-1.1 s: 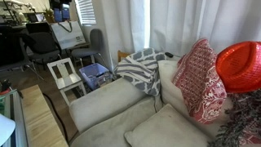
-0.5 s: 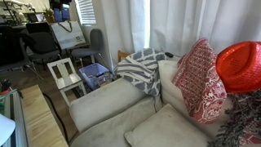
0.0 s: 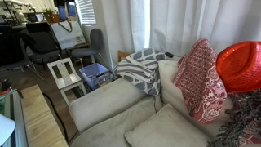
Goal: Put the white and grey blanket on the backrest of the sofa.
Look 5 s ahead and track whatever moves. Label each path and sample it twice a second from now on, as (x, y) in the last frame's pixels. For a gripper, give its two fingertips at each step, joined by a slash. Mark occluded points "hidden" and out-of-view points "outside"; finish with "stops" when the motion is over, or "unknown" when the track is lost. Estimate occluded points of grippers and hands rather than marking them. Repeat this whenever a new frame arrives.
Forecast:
gripper: (75, 17)/(66, 20) (119, 9)/(107, 11) (140, 14)/(126, 15) (141, 12)/(127, 13) (156, 24)/(144, 25) (169, 37)/(156, 38) (170, 45)/(158, 45) (161, 52)/(150, 51) (151, 60)/(142, 58) (147, 62)/(144, 61) (145, 59)/(145, 59)

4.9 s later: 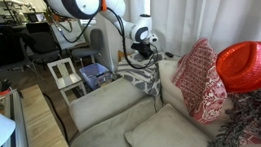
white and grey patterned blanket: (141, 70) (145, 63) (149, 56) (158, 44) (168, 34) (173, 33) (188, 32) (200, 35) (205, 39) (205, 42) (205, 42)
striped towel: (137, 67) (145, 55) (153, 44) (163, 29) (174, 13) (180, 14) (202, 25) (172, 98) (161, 122) stops
red patterned cloth: (201, 80) (201, 80) (201, 80) (201, 80) (201, 80) (201, 81) (201, 82) (199, 84) (197, 85) (195, 87) (195, 87)
red sequin hat: (242, 67) (242, 67) (242, 67) (242, 67) (242, 67) (242, 67) (243, 67) (243, 71) (241, 74) (239, 75) (239, 75)
gripper: (145, 60)/(145, 60) (155, 45)/(154, 45) (169, 29)/(168, 29) (178, 8)/(177, 8) outside outside outside outside outside outside outside

